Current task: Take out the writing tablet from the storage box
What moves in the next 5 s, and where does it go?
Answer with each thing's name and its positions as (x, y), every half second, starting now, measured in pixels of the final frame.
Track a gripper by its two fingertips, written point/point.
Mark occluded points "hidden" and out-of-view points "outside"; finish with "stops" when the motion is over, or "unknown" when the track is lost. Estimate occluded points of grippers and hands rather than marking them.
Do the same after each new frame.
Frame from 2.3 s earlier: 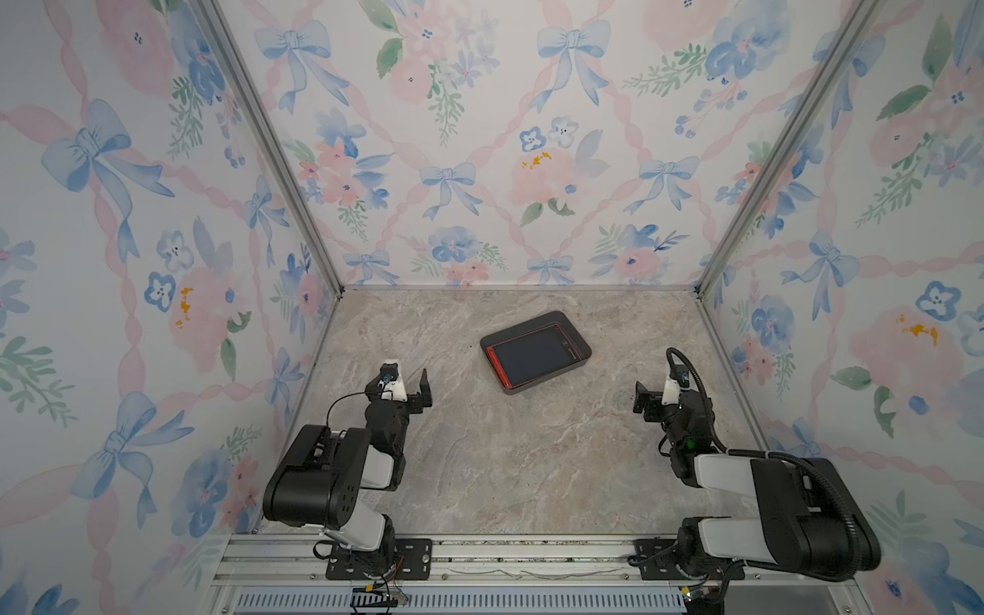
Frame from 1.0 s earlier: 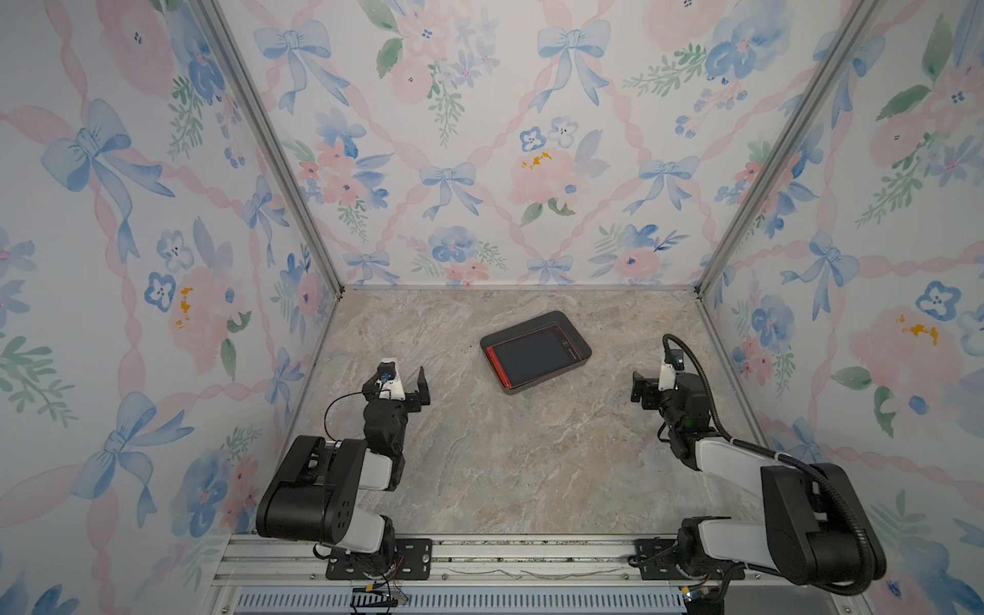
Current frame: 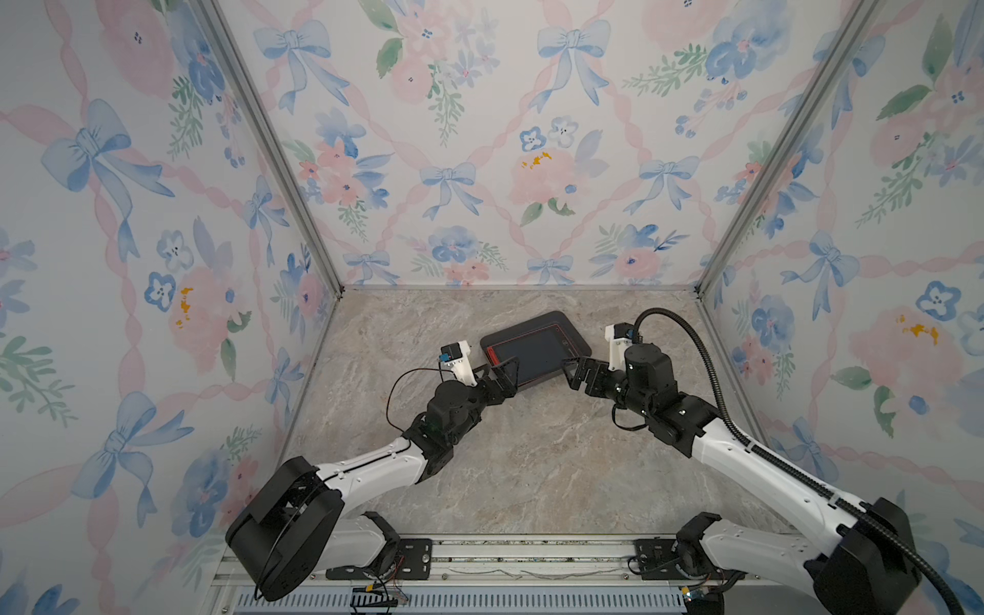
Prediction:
robot's left gripper: (489, 366)/(517, 359) (514, 356)/(541, 357) (512, 351)/(540, 353) (500, 346)/(528, 344) (495, 351)/(523, 347) (495, 353)/(523, 347) (495, 353)/(523, 348) (496, 357)/(523, 351) stops
robot's right gripper: (561, 363)/(592, 369) (569, 361)/(603, 369) (578, 325)/(614, 331) (550, 316)/(581, 319) (546, 338)/(576, 339) (546, 345)/(576, 345) (547, 351)/(576, 349) (543, 350)/(572, 351) (545, 356)/(573, 358) stops

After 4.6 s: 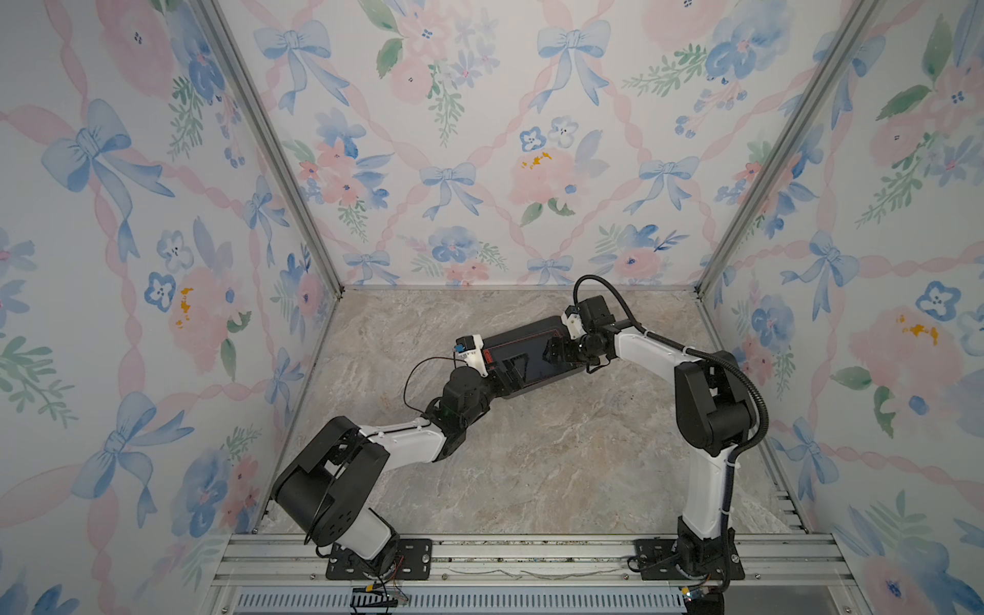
robot's left gripper: (499, 363)/(526, 356) (499, 363)/(526, 355) (499, 363)/(526, 355) (499, 363)/(526, 355) (499, 364)/(526, 356) (499, 364)/(525, 355) (477, 370)/(504, 359) (474, 376)/(501, 364) (481, 381)/(506, 370) stops

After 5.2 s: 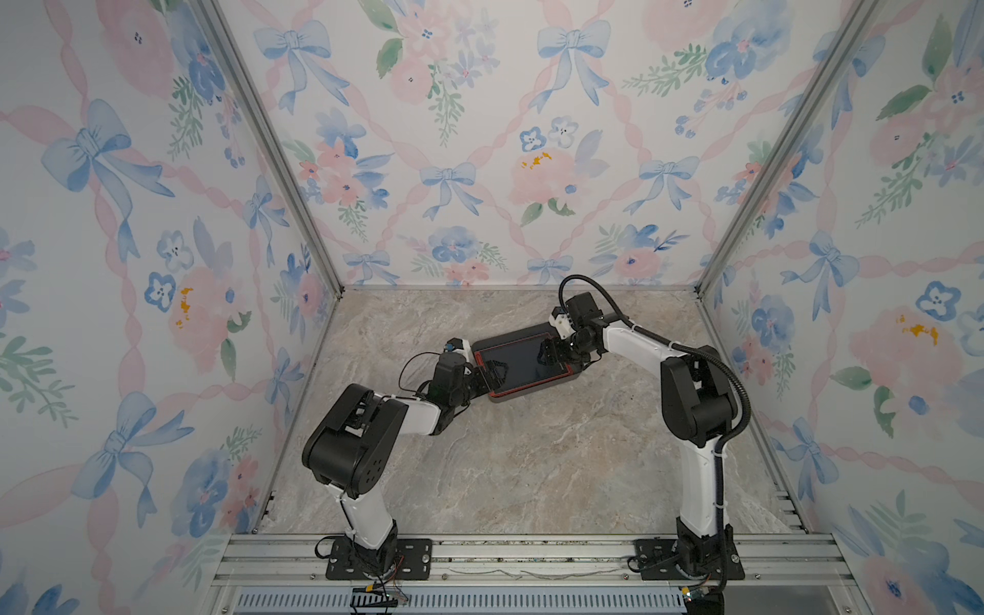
red-framed writing tablet: (521, 364) (520, 363) (517, 361) (510, 361) (505, 361) (503, 361) (504, 361) (504, 359) (501, 363) stops
robot's left gripper: (482, 378)/(507, 367) (481, 379)/(506, 368) (479, 380)/(505, 368) (480, 381)/(505, 369) (470, 376)/(494, 364) (459, 373)/(486, 363) (466, 375)/(491, 366) (467, 369)/(491, 360) (465, 376)/(490, 366) stops
robot's right gripper: (537, 361)/(562, 359) (537, 361)/(560, 360) (539, 355)/(557, 359) (531, 362)/(543, 368) stops

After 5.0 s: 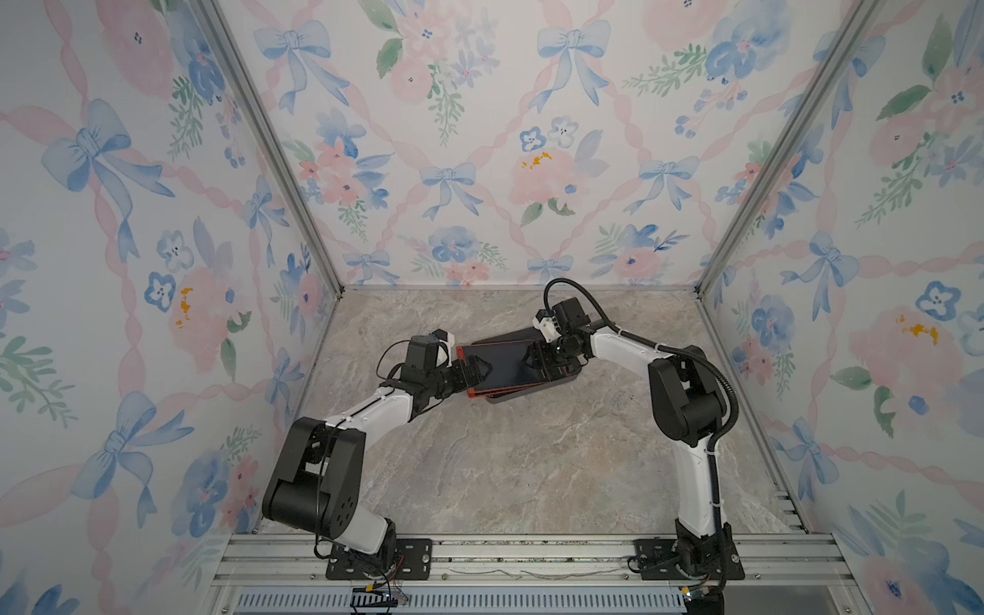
red-framed writing tablet: (501, 366) (501, 366) (500, 366) (495, 367) (490, 368) stops
red-framed writing tablet: (506, 369) (504, 369) (502, 369) (497, 370) (492, 371) stops
robot's left gripper: (465, 379)/(491, 367) (465, 380)/(491, 368) (466, 384)/(492, 371) (462, 383)/(488, 370) (444, 379)/(472, 365) (444, 380)/(472, 366) (445, 378)/(472, 365) (446, 379)/(474, 365) (439, 380)/(466, 365) (431, 380)/(460, 365) (427, 379)/(456, 364)
robot's right gripper: (523, 364)/(542, 361) (522, 364)/(541, 361) (519, 366)/(539, 362) (516, 367)/(536, 363) (512, 368)/(532, 364) (509, 372)/(528, 367) (509, 373)/(529, 367) (508, 372)/(528, 366) (504, 373)/(524, 367) (498, 370)/(517, 365) (509, 364)/(533, 358)

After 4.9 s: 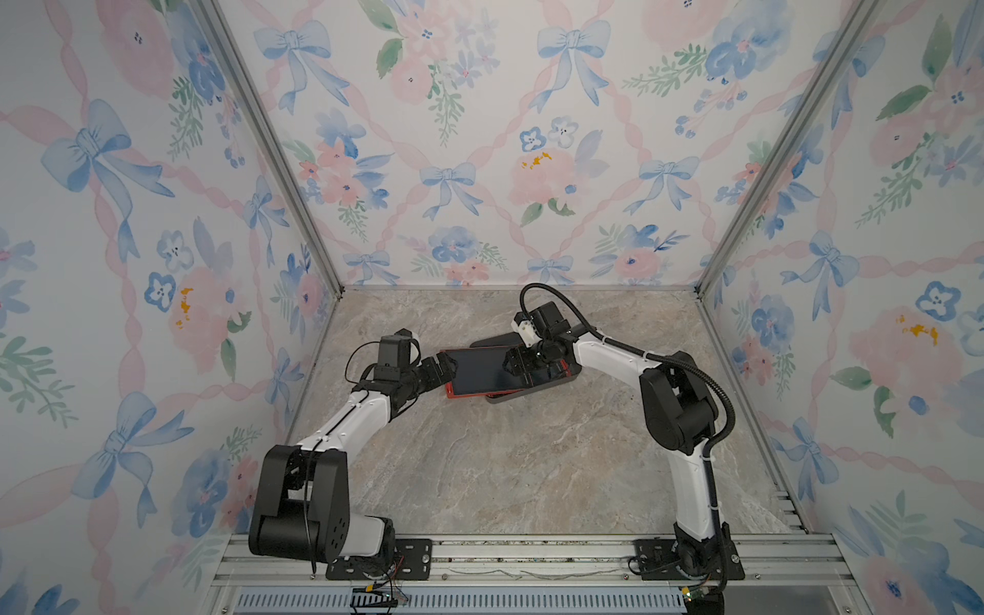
robot's left gripper: (427, 379)/(456, 364) (427, 379)/(456, 364) (427, 378)/(456, 363) (427, 378)/(456, 363) (427, 378)/(456, 363) (429, 377)/(457, 363) (429, 378)/(457, 363) (428, 379)/(455, 364) (430, 376)/(454, 362) (437, 367)/(448, 360) (442, 364)/(443, 363)
robot's right gripper: (505, 367)/(528, 361) (506, 364)/(533, 359) (501, 369)/(528, 364) (495, 369)/(522, 365) (487, 371)/(513, 368) (485, 367)/(511, 364) (484, 367)/(510, 364) (482, 367)/(508, 364) stops

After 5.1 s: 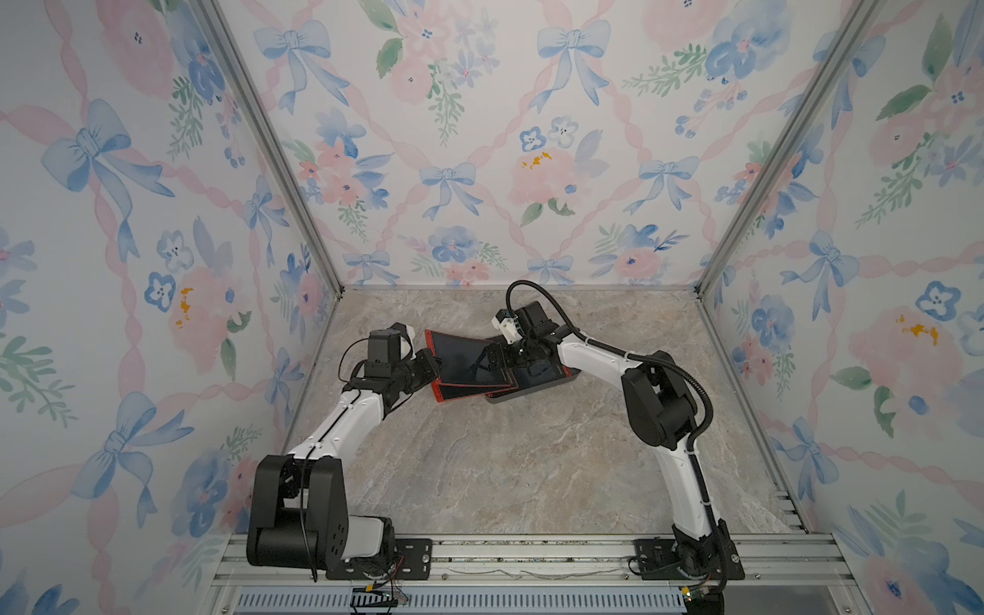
red-framed writing tablet: (467, 360) (423, 341) (380, 347) (365, 354) (362, 356) (362, 362) stops
robot's left gripper: (442, 364)/(443, 363) (409, 342)/(410, 341) (369, 356)/(370, 355) (351, 372)/(351, 371) (354, 371)/(355, 369) (360, 387)/(360, 386) (359, 388)/(358, 384) (359, 398)/(352, 376) (360, 408)/(349, 378) (361, 414)/(364, 378) (424, 394)/(444, 371)
robot's right gripper: (476, 365)/(502, 362) (498, 345)/(524, 342) (494, 362)/(522, 357) stops

